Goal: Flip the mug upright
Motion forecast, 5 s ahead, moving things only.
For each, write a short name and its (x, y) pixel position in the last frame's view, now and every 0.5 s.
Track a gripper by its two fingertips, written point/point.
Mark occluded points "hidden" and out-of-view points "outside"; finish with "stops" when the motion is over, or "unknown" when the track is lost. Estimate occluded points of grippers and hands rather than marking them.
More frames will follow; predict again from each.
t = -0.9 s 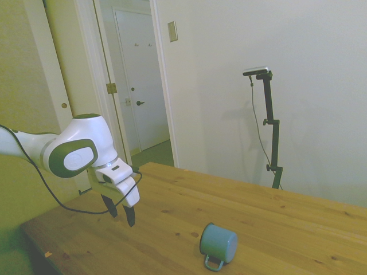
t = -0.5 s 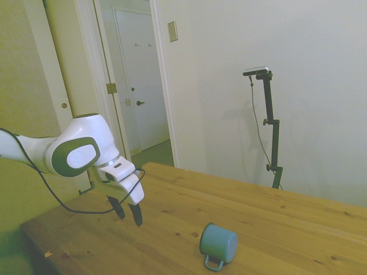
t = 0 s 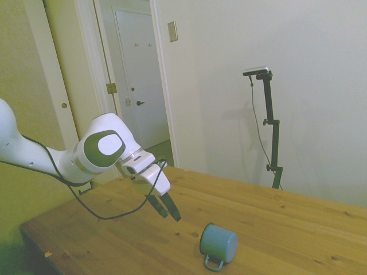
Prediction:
teal enamel mug: (218, 245) (218, 245) (218, 245) (218, 245) (218, 245) (218, 245) (218, 245) (221, 245) (221, 242) (202, 217) (189, 210)
gripper: (177, 218)/(166, 214) (193, 222)/(181, 224) (202, 219)/(192, 227) (208, 220)/(202, 233) (214, 223)/(211, 236) (220, 224)/(217, 237) (219, 226)/(217, 237) (219, 229)/(217, 234) (217, 228)/(217, 229) (201, 206)/(201, 206) (190, 206)/(190, 206)

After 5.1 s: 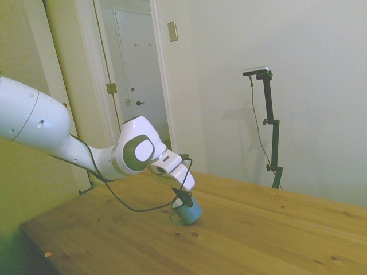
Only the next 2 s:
teal enamel mug: (186, 210) (177, 208) stops
gripper: (190, 205)/(190, 205) (185, 206)/(185, 206) (187, 207)/(187, 207) (188, 207)/(185, 206) (181, 197)/(170, 192)

